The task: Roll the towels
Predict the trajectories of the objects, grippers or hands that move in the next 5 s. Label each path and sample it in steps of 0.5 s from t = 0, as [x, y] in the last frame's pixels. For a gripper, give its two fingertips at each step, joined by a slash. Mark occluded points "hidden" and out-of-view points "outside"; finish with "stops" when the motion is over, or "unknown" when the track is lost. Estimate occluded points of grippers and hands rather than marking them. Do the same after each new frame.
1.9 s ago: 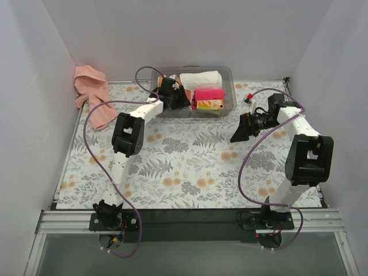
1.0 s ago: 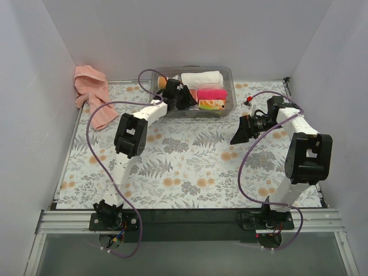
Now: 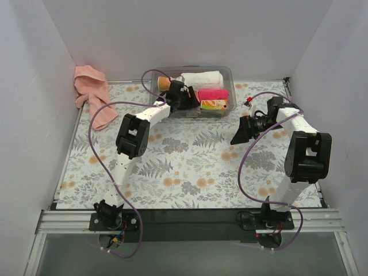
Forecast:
salmon pink towel: [94, 96] [94, 96] [94, 96] [94, 96] [94, 96] [94, 96] [135, 122] [186, 155] [186, 155] [186, 155] [178, 152]
robot's left gripper: [189, 107]/[199, 104] [183, 107]/[199, 103] [178, 86]/[197, 88] [127, 57]/[150, 68] [92, 111]/[108, 118] [101, 111]/[107, 115] [122, 130]/[124, 131] [204, 141]/[206, 152] [160, 125]/[166, 133] [156, 136]/[159, 139] [135, 128]/[137, 130]
robot's right gripper: [231, 143]/[238, 140] [231, 142]/[238, 139] [231, 141]/[238, 136] [238, 140]/[249, 131] [241, 141]/[253, 132] [241, 142]/[253, 133] [238, 141]/[249, 133] [243, 140]/[255, 134] [241, 155]/[250, 151] [234, 166]/[235, 165] [239, 149]/[244, 147]

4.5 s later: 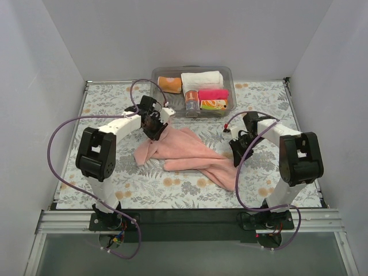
salmon pink towel: [186, 155] [178, 152] [170, 149] [170, 149] [176, 151] [182, 153] stops
robot's left gripper: [156, 136]/[158, 139] [135, 130]/[137, 131] [138, 139]/[140, 140] [134, 133]/[135, 134] [123, 134]/[125, 135] [125, 155]/[129, 160] [128, 133]/[135, 139] [127, 131]/[136, 137] [130, 133]/[139, 139] [132, 136]/[140, 141] [135, 139]/[137, 140]
robot's right gripper: [234, 166]/[235, 165] [237, 149]/[243, 145] [213, 157]/[221, 152] [217, 154]/[218, 153] [250, 140]/[250, 139] [256, 160]/[259, 150] [252, 154]/[258, 151] [248, 162]/[255, 162] [249, 167]/[250, 167] [249, 165]/[250, 166] [250, 164]/[250, 164]

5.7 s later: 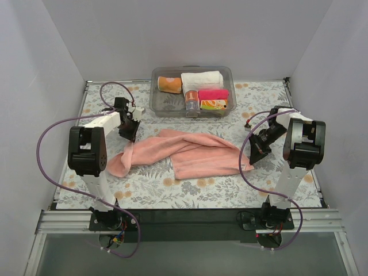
salmon pink towel: [183, 154] [169, 140] [154, 136] [157, 138] [159, 139] [175, 126] [183, 131] [185, 153] [186, 165] [185, 163] [185, 161]
robot's left gripper: [133, 140]/[135, 141] [108, 103]/[110, 104] [97, 99]/[99, 99] [103, 108]/[105, 109] [104, 110]/[106, 110] [96, 94]/[98, 95] [80, 102]/[83, 104] [90, 116]/[93, 118] [109, 130]/[110, 131] [106, 117]/[112, 119] [116, 124]/[118, 125]
robot's right gripper: [250, 164]/[251, 164] [267, 130]/[268, 129] [269, 127]/[276, 124] [231, 150]/[235, 141] [227, 141]/[228, 140] [261, 103]/[262, 102] [289, 115]/[290, 113] [276, 127]/[277, 126] [258, 127]/[259, 126] [262, 121]/[267, 118] [249, 126]/[250, 126]

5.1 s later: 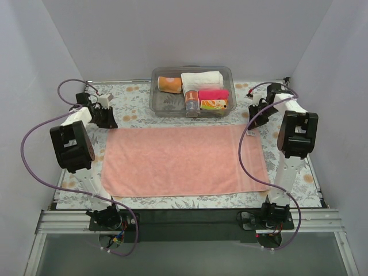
salmon pink towel: [185, 161] [185, 158] [185, 152] stops
robot's left gripper: [116, 126]/[118, 126] [113, 126]/[115, 126] [115, 122]/[119, 122] [108, 133]/[112, 136] [112, 161]/[116, 164] [112, 170]/[114, 172] [106, 176]/[108, 177] [104, 177]/[106, 178] [100, 159]/[103, 162] [98, 123]/[107, 126] [100, 118]/[110, 120]
robot's right gripper: [248, 129]/[249, 129] [251, 129]/[252, 129] [251, 124]/[255, 123] [263, 144]/[266, 142] [262, 180]/[264, 178] [262, 179]/[264, 178] [264, 180]/[266, 179] [267, 182]/[269, 180] [263, 163]/[269, 157] [262, 119]/[267, 116] [255, 119]/[261, 117]

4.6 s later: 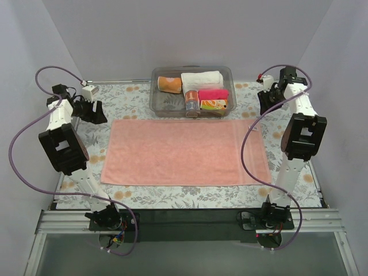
salmon pink towel: [186, 153] [186, 153] [186, 153] [186, 153] [186, 153] [186, 153] [186, 153] [186, 155] [186, 159] [186, 163] [186, 164]
robot's left gripper: [98, 117]/[107, 120] [100, 118]/[110, 120] [104, 118]/[113, 119] [112, 116]/[118, 117] [113, 118]/[118, 119] [115, 120]/[120, 121] [116, 121]/[117, 121] [111, 122]/[112, 122] [107, 129]/[108, 130] [106, 141]/[107, 142] [110, 166]/[111, 167]
robot's right gripper: [260, 115]/[266, 112] [255, 120]/[261, 118] [256, 121]/[257, 120] [256, 121]/[257, 120] [256, 121]/[257, 120] [256, 121]/[257, 120] [256, 121]/[257, 120] [261, 123]/[262, 123] [269, 129]/[270, 128] [269, 145]/[270, 144] [265, 168]/[266, 168]

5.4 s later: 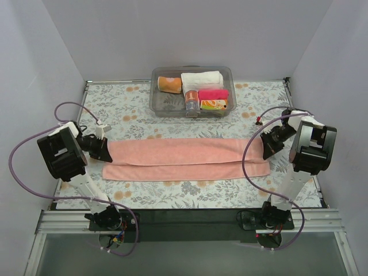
salmon pink towel: [186, 159] [185, 145] [185, 146] [185, 148] stops
robot's left gripper: [111, 160]/[112, 161] [109, 141]/[110, 141] [102, 138]/[103, 139] [108, 157]/[109, 157] [103, 147]/[105, 147] [103, 148]/[104, 148] [106, 157]/[107, 158] [104, 152]/[105, 152] [104, 154]/[106, 155] [112, 143]/[114, 147] [146, 152]/[147, 160]
robot's right gripper: [264, 158]/[265, 158] [263, 142]/[264, 141] [266, 143]/[266, 142] [264, 153]/[265, 152] [265, 149]/[265, 148] [266, 148]/[267, 147] [265, 154]/[266, 153] [266, 151]/[266, 150] [265, 154]/[267, 152] [259, 140]/[262, 137] [221, 159]/[222, 154]

